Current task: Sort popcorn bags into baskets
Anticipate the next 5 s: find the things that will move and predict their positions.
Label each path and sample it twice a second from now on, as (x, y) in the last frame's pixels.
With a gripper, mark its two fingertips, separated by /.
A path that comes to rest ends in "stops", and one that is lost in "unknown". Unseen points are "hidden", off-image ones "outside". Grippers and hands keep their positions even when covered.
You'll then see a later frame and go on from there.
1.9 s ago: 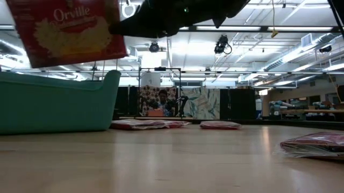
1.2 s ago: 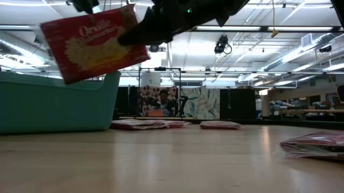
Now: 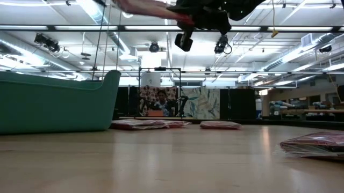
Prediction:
red popcorn bag: (151, 8) (164, 1) (168, 0) (129, 12) (90, 24) (56, 43) (28, 70) (11, 88) stops
robot's left gripper: outside/(108, 8) outside outside outside (60, 5)/(56, 6) (40, 31)/(36, 33) (9, 38)/outside (24, 28)/(12, 24) (54, 44)/(56, 36) (69, 42)/(71, 35) (40, 95)/(46, 91)
robot's right gripper: (168, 6)/(167, 9) outside outside outside/(169, 15) (176, 6)/(171, 25) (177, 8)/(172, 28) (176, 9)/(171, 28) (173, 15)/(170, 34) (180, 15)/(176, 37) (202, 1)/(196, 21) outside/(215, 14)

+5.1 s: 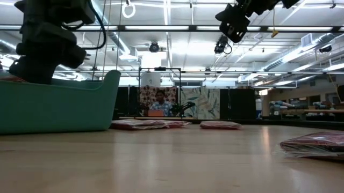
red popcorn bag: (324, 145) (324, 145) (324, 145) (324, 145) (324, 145) (324, 145) (324, 145) (322, 145) (317, 136) (291, 109) (248, 72)
robot's left gripper: (38, 98)/(44, 93) (37, 104)/(30, 101) (47, 67)/(42, 66) (97, 51)/(96, 49) (135, 35)/(135, 33) (136, 33)/(136, 30) (132, 36)/(131, 34) (132, 37)/(130, 34) (130, 38)/(128, 36) (140, 34)/(133, 32) (168, 34)/(158, 33)
robot's right gripper: outside/(217, 16) outside/(217, 10) outside/(216, 11) (227, 53)/(222, 65) (277, 77)/(262, 86) outside outside outside outside (332, 86)/(331, 86) (261, 47)/(260, 47)

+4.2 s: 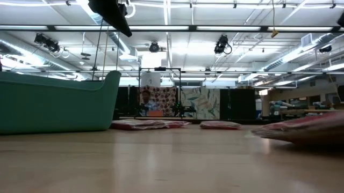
red popcorn bag: (314, 129) (271, 92) (231, 63) (209, 71) (200, 74) (189, 72) (169, 62) (138, 41) (87, 30) (54, 43) (36, 59)
robot's left gripper: (131, 35)/(128, 31) (148, 36)/(137, 35) (185, 33)/(179, 31) (173, 45)/(166, 44) (167, 49)/(161, 47) (165, 51)/(162, 46) (151, 55)/(150, 53) (125, 32)/(124, 30) (58, 11)/(56, 9) (52, 34)/(50, 34) (33, 53)/(27, 54)
robot's right gripper: outside (295, 65)/(295, 65) (238, 38)/(237, 38) (223, 54)/(223, 54) (213, 57)/(213, 57) (194, 48)/(194, 48) (182, 33)/(182, 33) (210, 40)/(208, 41) (223, 60)/(220, 59) (219, 59)/(216, 59) (224, 58)/(220, 58)

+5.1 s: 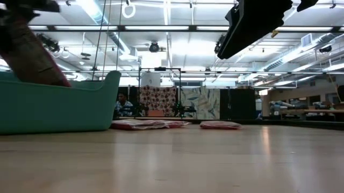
red popcorn bag: (220, 125) (220, 125) (220, 125) (220, 125) (220, 125) (220, 125) (220, 125) (220, 125) (220, 125) (221, 125) (225, 118)
robot's left gripper: (19, 54)/(7, 55) outside (34, 78)/(27, 79) (37, 95)/(30, 97) (24, 80)/(12, 79) (70, 61)/(63, 60) (87, 52)/(83, 50) (87, 27)/(84, 21) (88, 20)/(84, 14) (88, 20)/(84, 14) (99, 23)/(94, 18)
robot's right gripper: (225, 58)/(221, 58) (223, 55)/(219, 56) (218, 50)/(214, 52) (217, 51)/(213, 53) (223, 60)/(218, 60) (223, 100)/(220, 97) (223, 110)/(221, 107) (200, 108)/(200, 104) (200, 127)/(201, 118) (207, 128)/(206, 125) (210, 111)/(210, 111)

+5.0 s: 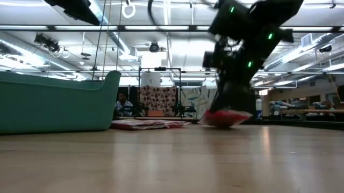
red popcorn bag: (225, 118) (212, 99) (198, 80) (186, 70) (186, 56) (164, 38) (121, 38) (70, 52) (39, 65) (38, 76) (38, 84)
robot's left gripper: (99, 23)/(94, 18) (125, 41)/(117, 41) (155, 51)/(151, 50) (176, 62)/(174, 56) (177, 60)/(175, 52) (164, 48)/(163, 46) (76, 8)/(74, 4) (44, 28)/(44, 26) (29, 67)/(29, 67) (24, 76)/(21, 78) (76, 54)/(74, 51)
robot's right gripper: (210, 111)/(210, 111) (212, 64)/(212, 64) (202, 29)/(202, 29) (194, 6)/(194, 7) outside outside (214, 9)/(211, 16) (208, 23)/(205, 29) (205, 19)/(202, 25) stops

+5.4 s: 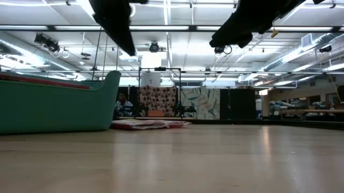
red popcorn bag: (161, 124) (161, 124) (161, 124) (161, 124) (163, 124) (180, 125) (181, 129) stops
red popcorn bag: (138, 125) (138, 125) (138, 125) (138, 125) (138, 125) (137, 125) (145, 125) stops
robot's left gripper: (133, 55)/(134, 54) (155, 85)/(157, 86) (163, 109)/(166, 111) (155, 115)/(158, 117) (159, 121)/(162, 126) (172, 127)/(173, 128) (174, 77)/(173, 74) (135, 68)/(128, 64) (156, 87)/(157, 86) (145, 100)/(142, 100) (121, 65)/(115, 61)
robot's right gripper: (213, 38)/(211, 44) (218, 40)/(216, 47) (227, 36)/(225, 43) (231, 31)/(229, 39) (231, 31)/(228, 38) (232, 28)/(229, 36) (234, 23)/(230, 32) (235, 24)/(231, 32) (234, 31)/(230, 39) (214, 98)/(209, 93) (208, 125)/(201, 114)

